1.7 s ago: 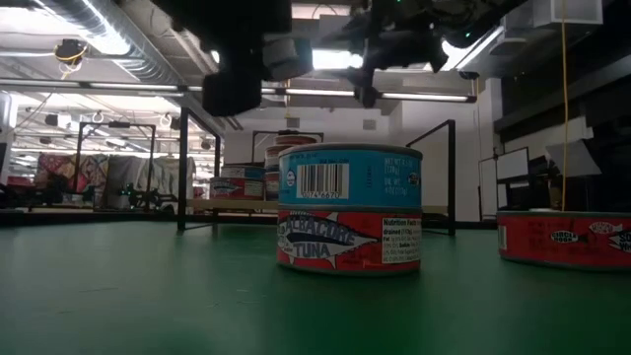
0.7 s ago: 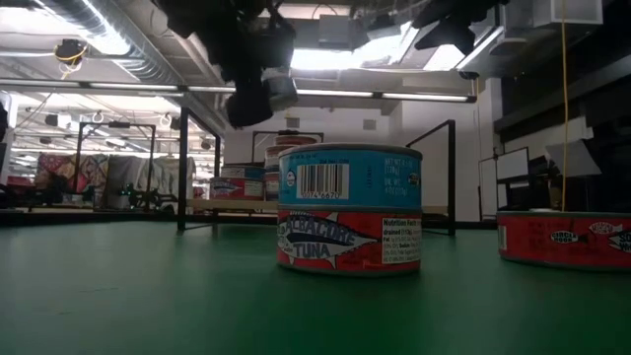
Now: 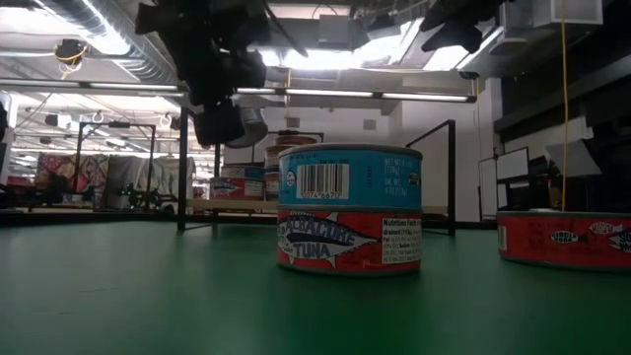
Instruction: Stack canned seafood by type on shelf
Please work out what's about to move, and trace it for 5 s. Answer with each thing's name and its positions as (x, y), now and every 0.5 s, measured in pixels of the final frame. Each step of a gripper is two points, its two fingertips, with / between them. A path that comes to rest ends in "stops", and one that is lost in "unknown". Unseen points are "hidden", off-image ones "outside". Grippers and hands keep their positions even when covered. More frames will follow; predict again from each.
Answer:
pale blue and white can: (244, 128) (241, 141) (238, 147) (239, 151) (241, 154) stops
robot's left gripper: (233, 124)/(235, 136) (230, 141)/(233, 151) (227, 148)/(232, 157) (233, 155)/(236, 164) (237, 156)/(237, 169) (235, 151)/(236, 169) (241, 147)/(240, 166) (239, 147)/(240, 166) (245, 150)/(249, 163) (242, 153)/(245, 165) (248, 149)/(249, 162)

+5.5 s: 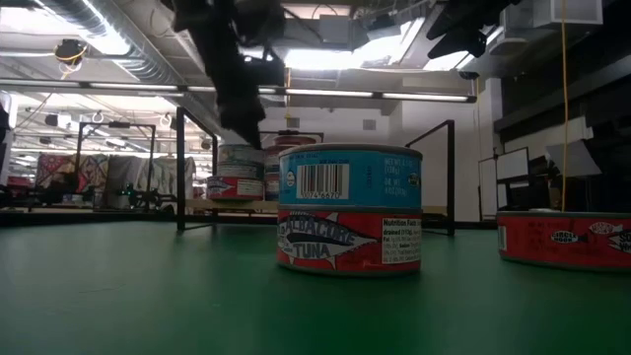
bright blue can: (350, 177) (350, 177) (350, 177) (350, 177) (350, 177) (356, 184) (346, 190) (337, 189) (342, 185) (348, 183) (349, 183)
red tuna can: (349, 241) (349, 241) (349, 241) (349, 241) (349, 241) (354, 235) (344, 229) (336, 227) stops
robot's left gripper: (255, 137)/(258, 150) (283, 104)/(289, 112) (293, 68)/(282, 48) (333, 81)/(297, 72) (326, 143)/(279, 161) (318, 168)/(305, 178) (335, 179)/(335, 179) (347, 170)/(347, 170) (355, 163)/(355, 163) (364, 158)/(364, 158) (369, 155)/(369, 155)
robot's right gripper: (427, 38)/(427, 57) (429, 34)/(428, 54) (441, 39)/(429, 63) (475, 39)/(448, 71) (457, 80)/(433, 105) (445, 102)/(424, 123) (451, 108)/(419, 116) (418, 153)/(396, 137) (399, 174)/(381, 147) (395, 185)/(379, 155) (391, 192)/(375, 160)

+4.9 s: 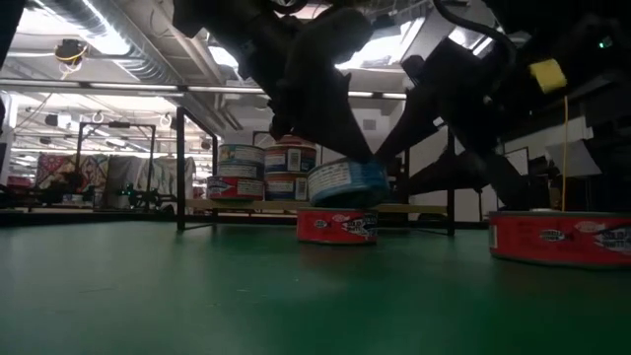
bright blue can: (348, 183) (353, 180) (357, 176) (358, 175) (357, 173) (357, 172) (356, 171) (355, 171) (355, 171) (356, 165) (315, 124)
robot's left gripper: (367, 157)/(367, 157) (376, 141)/(376, 141) (376, 140)/(377, 140) (376, 140)/(376, 140) (375, 136)/(375, 136) (375, 134)/(375, 135) (386, 112)/(388, 118) (354, 137)/(350, 151) (349, 148)/(344, 159) (348, 146)/(346, 155) (319, 106)/(316, 116)
robot's right gripper: (393, 194)/(376, 162) (391, 192)/(375, 160) (386, 184)/(377, 165) (386, 186)/(376, 166) (385, 185)/(377, 166) (385, 184)/(377, 167) (382, 182)/(378, 168) (382, 181)/(378, 169) (382, 181)/(378, 167) (383, 184)/(377, 165) (384, 139)/(381, 123)

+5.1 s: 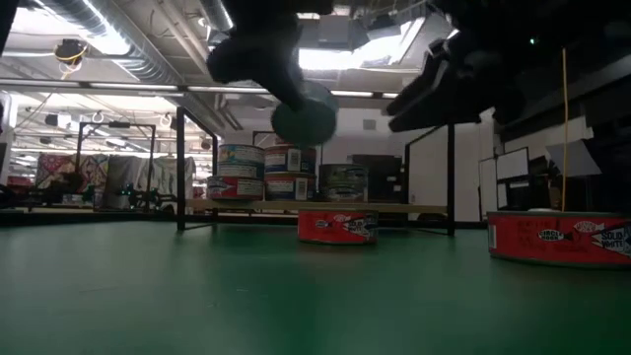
bright blue can: (305, 114) (249, 96) (238, 118) (244, 125) (245, 129) (244, 131) (243, 134) stops
robot's left gripper: (305, 97)/(301, 109) (254, 81)/(250, 92) (241, 104)/(239, 113) (247, 112)/(244, 121) (248, 118)/(244, 126) (249, 117)/(243, 128) (246, 125)/(240, 134) (253, 118)/(245, 129) (270, 104)/(269, 111) (312, 124)/(311, 125) (321, 174)/(315, 186)
robot's right gripper: (389, 127)/(386, 113) (400, 112)/(395, 101) (400, 111)/(395, 101) (401, 111)/(394, 101) (401, 111)/(394, 101) (401, 111)/(394, 101) (401, 111)/(394, 101) (401, 112)/(394, 101) (402, 112)/(394, 102) (411, 110)/(394, 103) (410, 110)/(394, 103)

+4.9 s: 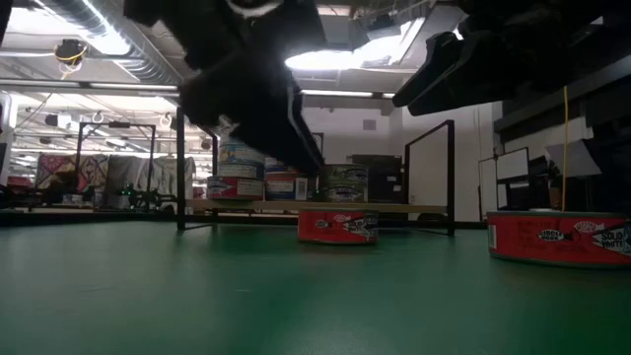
red tuna can: (337, 227) (340, 227) (334, 226) (328, 223) (351, 207) (367, 200) (374, 191) (378, 181) stops
robot's left gripper: (322, 162)/(317, 171) (321, 209)/(314, 228) (322, 215)/(319, 225) (332, 208)/(332, 209) (364, 175)/(364, 175) (382, 159)/(382, 159) (385, 155)/(385, 155) (388, 134)/(388, 134) stops
robot's right gripper: (410, 110)/(394, 103) (410, 109)/(394, 103) (410, 110)/(394, 103) (413, 143)/(392, 127) (404, 180)/(383, 153) (402, 182)/(382, 153) (406, 188)/(387, 157) (409, 191)/(389, 160) (407, 186)/(394, 171) (413, 190)/(398, 177) (409, 186)/(402, 181)

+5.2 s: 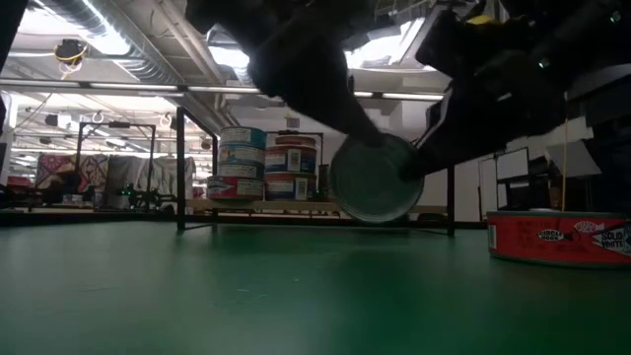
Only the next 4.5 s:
red tuna can: (377, 177) (370, 167) (343, 155) (281, 138) (235, 143) (230, 152) (228, 156) (230, 157) (232, 160) (234, 164)
robot's left gripper: (382, 139)/(382, 139) (367, 151)/(366, 155) (351, 153)/(349, 158) (289, 128)/(281, 137) (241, 132)/(236, 144) (232, 149)/(228, 161) (234, 154)/(230, 166) (235, 152)/(228, 173) (239, 151)/(225, 171) (243, 155)/(226, 172)
robot's right gripper: (401, 175)/(396, 174) (391, 162)/(387, 163) (390, 160)/(386, 160) (403, 151)/(394, 154) (403, 145)/(394, 149) stops

